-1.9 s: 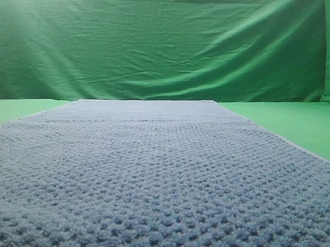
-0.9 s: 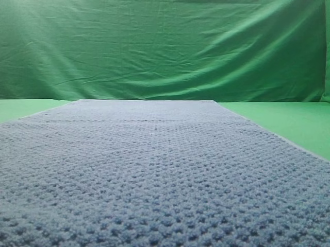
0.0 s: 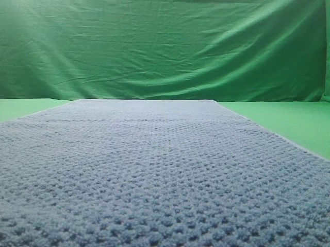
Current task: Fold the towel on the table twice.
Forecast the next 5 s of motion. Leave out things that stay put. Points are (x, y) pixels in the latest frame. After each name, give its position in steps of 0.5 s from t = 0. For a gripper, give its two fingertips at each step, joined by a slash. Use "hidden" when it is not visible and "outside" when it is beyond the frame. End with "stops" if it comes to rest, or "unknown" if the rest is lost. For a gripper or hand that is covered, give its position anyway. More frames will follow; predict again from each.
blue knitted towel: (163, 174) (163, 174) (163, 174) (163, 174) (163, 174) (163, 174) (163, 174) (163, 174) (163, 174) (163, 173) (161, 125)
left gripper: outside outside outside outside outside (0, 73)/(4, 71) (0, 100)/(33, 99) (0, 119)/(40, 118) (3, 121)/(32, 121) (19, 120)/(28, 120) (48, 51)/(54, 51)
right gripper: outside outside outside outside (311, 7)/(319, 7) (250, 78)/(264, 77) (215, 104)/(265, 103) (211, 119)/(263, 120) (222, 120)/(249, 120) (232, 120)/(240, 119) (231, 56)/(237, 55)

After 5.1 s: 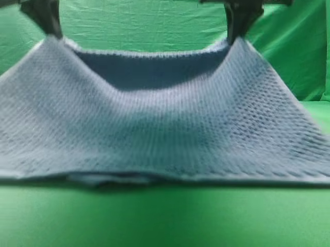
blue knitted towel: (161, 116) (153, 55) (155, 56) (154, 56) (157, 58) (161, 60) (162, 64) (163, 75) (164, 96) (165, 110) (165, 118)
left gripper: (53, 38)/(59, 38) outside outside outside outside outside outside outside outside (41, 76)/(48, 76) (52, 94)/(58, 94)
right gripper: (231, 44)/(237, 43) outside outside outside outside outside outside outside (316, 39)/(323, 39) (265, 69)/(272, 68) (248, 95)/(253, 94)

